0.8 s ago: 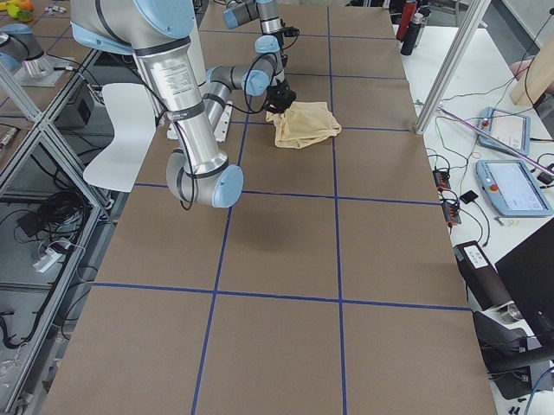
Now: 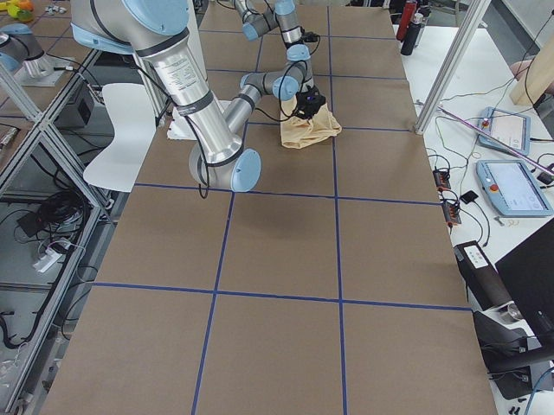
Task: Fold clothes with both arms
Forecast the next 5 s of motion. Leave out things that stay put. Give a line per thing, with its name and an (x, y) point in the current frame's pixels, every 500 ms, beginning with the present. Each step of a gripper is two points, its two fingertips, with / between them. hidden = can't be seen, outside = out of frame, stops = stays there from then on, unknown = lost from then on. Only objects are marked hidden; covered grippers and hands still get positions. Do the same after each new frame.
robot's left gripper: (306, 83)/(306, 83) (322, 88)/(322, 88) (335, 86)/(340, 87) (338, 78)/(343, 79) (335, 56)/(337, 60) (335, 23)/(331, 30) outside/(329, 4) outside/(327, 1) outside/(325, 2) outside/(324, 0) outside
robot's right gripper: (311, 123)/(310, 124) (326, 129)/(326, 129) (352, 126)/(342, 133) (361, 132)/(346, 144) (368, 164)/(358, 180) (363, 205)/(361, 228) (352, 232)/(360, 260) (344, 234)/(351, 263) (343, 235)/(350, 263) (341, 236)/(348, 264) (332, 242)/(337, 271)

